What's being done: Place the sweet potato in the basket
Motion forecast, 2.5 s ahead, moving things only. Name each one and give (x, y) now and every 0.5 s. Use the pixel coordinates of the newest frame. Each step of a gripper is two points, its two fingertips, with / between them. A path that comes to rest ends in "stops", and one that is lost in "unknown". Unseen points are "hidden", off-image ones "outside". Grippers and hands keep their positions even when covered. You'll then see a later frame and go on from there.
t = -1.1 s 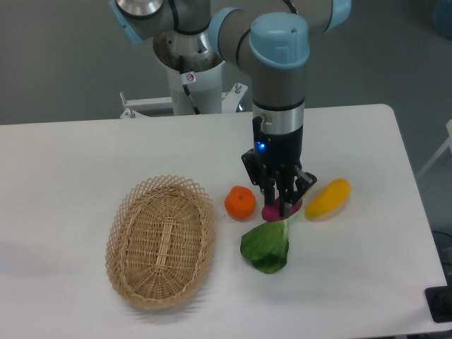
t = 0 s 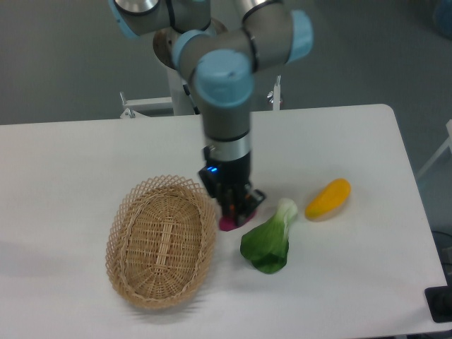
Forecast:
purple sweet potato: (237, 219) (183, 232) (167, 244) (163, 256) (161, 262) (161, 262)
black two-finger gripper: (229, 215)/(239, 225) (176, 229)/(186, 238) (163, 231)/(182, 241) (163, 227)/(196, 240) (212, 201)/(254, 216) (295, 156)/(340, 174)

